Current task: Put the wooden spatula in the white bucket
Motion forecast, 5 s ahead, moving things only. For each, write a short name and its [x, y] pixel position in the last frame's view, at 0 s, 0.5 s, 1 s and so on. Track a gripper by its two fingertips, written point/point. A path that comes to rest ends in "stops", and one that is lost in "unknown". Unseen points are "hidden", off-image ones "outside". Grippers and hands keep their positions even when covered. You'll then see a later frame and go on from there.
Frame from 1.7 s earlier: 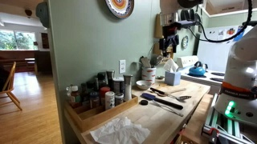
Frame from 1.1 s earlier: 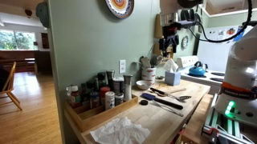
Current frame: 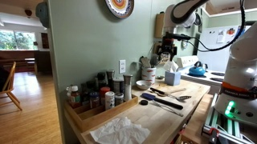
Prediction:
gripper: [170, 61]/[160, 61] [171, 68]/[160, 67] [171, 76]/[160, 73] [171, 82]/[162, 79] [170, 81]/[161, 79] [168, 82]/[159, 80] [167, 85]/[158, 83] [165, 87]/[156, 85] [163, 88]/[158, 86] [161, 87]/[159, 86] [163, 86]/[161, 85]

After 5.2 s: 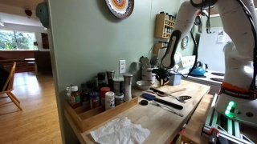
wooden spatula: [161, 84] [162, 79] [164, 74] [166, 67] [167, 60] [165, 55] [161, 52] [160, 51] [158, 50] [155, 49] [153, 51]
gripper: [163, 85]/[161, 85] [164, 79]/[162, 78] [167, 73]/[164, 72] [168, 66]/[165, 65] [173, 58]/[171, 57] [170, 50]/[167, 49] [166, 45]/[164, 45] [164, 46]/[161, 46] [159, 46]/[156, 46] [156, 47]/[154, 46] [154, 49]/[152, 49]

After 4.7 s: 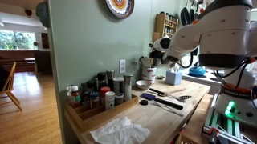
wooden spatula: [154, 49] [153, 53] [151, 58] [150, 61] [150, 62] [150, 64] [149, 67] stops
gripper: [155, 48]/[153, 47] [154, 51]/[151, 51] [152, 56]/[149, 56] [151, 61]/[148, 61] [151, 63]/[148, 63] [153, 59]/[148, 59] [152, 52]/[148, 52] [153, 48]/[145, 48] [159, 44]/[151, 44] [164, 49]/[156, 49] [168, 60]/[160, 61]

